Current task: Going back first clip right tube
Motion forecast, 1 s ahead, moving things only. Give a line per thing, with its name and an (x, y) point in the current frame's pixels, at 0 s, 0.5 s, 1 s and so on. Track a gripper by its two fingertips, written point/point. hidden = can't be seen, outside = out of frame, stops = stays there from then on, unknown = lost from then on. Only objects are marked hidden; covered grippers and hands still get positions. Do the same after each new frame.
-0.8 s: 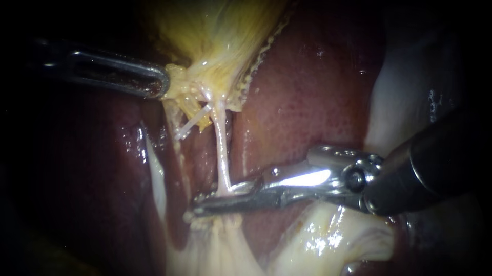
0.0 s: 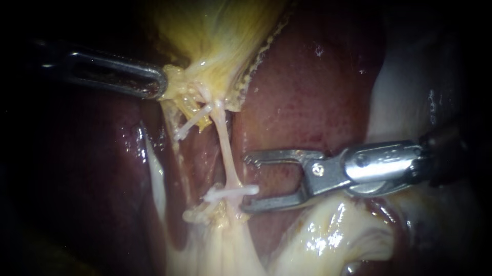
white surgical clip: (231, 192) (231, 192) (242, 192)
left gripper: (167, 81)/(164, 90) (166, 81)/(163, 90) (194, 97)/(190, 107)
right gripper: (245, 158)/(241, 208) (291, 129)/(288, 186) (296, 126)/(293, 184)

